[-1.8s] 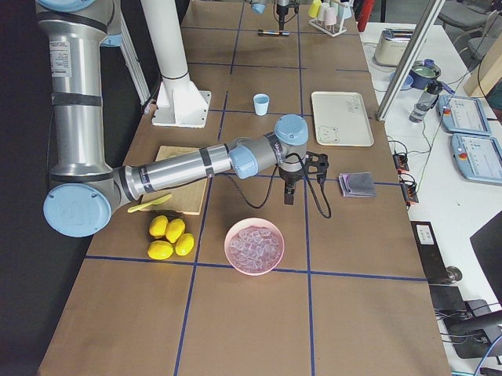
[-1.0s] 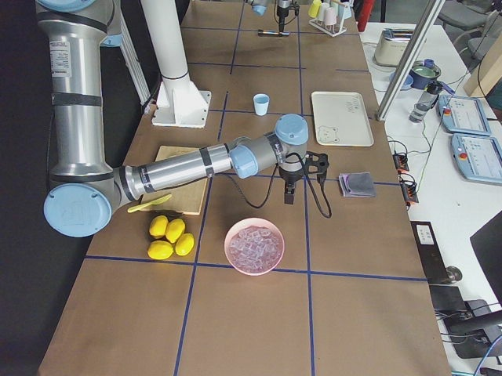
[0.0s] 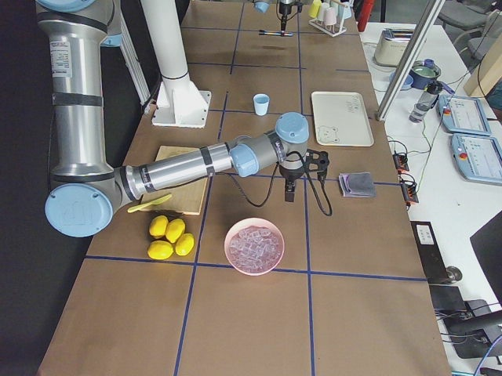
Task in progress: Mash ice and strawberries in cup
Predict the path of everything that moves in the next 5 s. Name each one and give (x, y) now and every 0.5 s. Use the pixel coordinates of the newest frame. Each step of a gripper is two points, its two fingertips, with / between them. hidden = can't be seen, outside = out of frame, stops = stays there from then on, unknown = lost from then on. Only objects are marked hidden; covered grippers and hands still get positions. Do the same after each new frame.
metal muddler with black tip: (275, 33) (276, 41) (277, 49) (276, 58) (273, 67) (270, 76) (267, 84) (265, 89) (264, 91) (263, 92) (267, 85)
robot's left gripper: (281, 34)/(281, 35) (292, 33)/(290, 34) (288, 44)/(284, 44) (283, 56)/(278, 58) (278, 62)/(273, 64) (277, 69)/(272, 72) (272, 77)/(268, 79) (270, 82)/(265, 84) (269, 85)/(265, 87) (268, 85)/(264, 87) (270, 77)/(265, 79)

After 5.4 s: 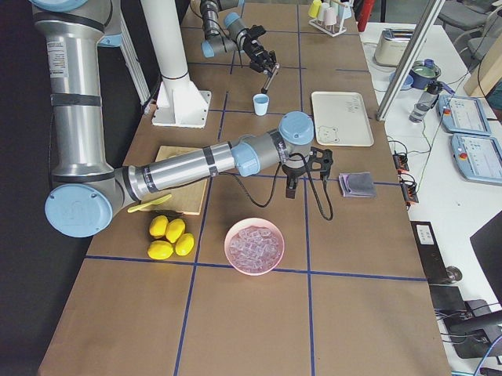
metal muddler with black tip: (271, 79) (283, 71) (295, 62) (290, 46) (285, 30) (281, 27) (277, 28) (274, 29) stops
robot's left gripper: (277, 72)/(272, 75) (292, 67)/(288, 71) (303, 60)/(300, 64) (305, 39)/(302, 42) (293, 26)/(292, 29) (284, 26)/(284, 29) (280, 27)/(280, 30) (280, 28)/(280, 31) (280, 30)/(280, 32) stops

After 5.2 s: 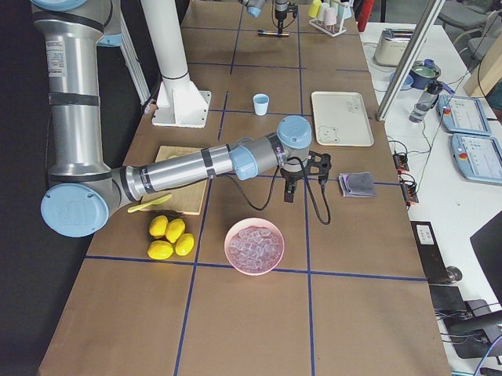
robot's left gripper: (279, 30)/(279, 36) (280, 27)/(279, 36) (280, 21)/(280, 27) outside/(281, 4) outside outside outside stops
robot's right gripper: (294, 174)/(290, 198) (295, 174)/(291, 198) (298, 193)/(295, 218) (293, 222)/(293, 248) (285, 233)/(286, 260) (285, 231)/(285, 259) (287, 227)/(289, 254) stops

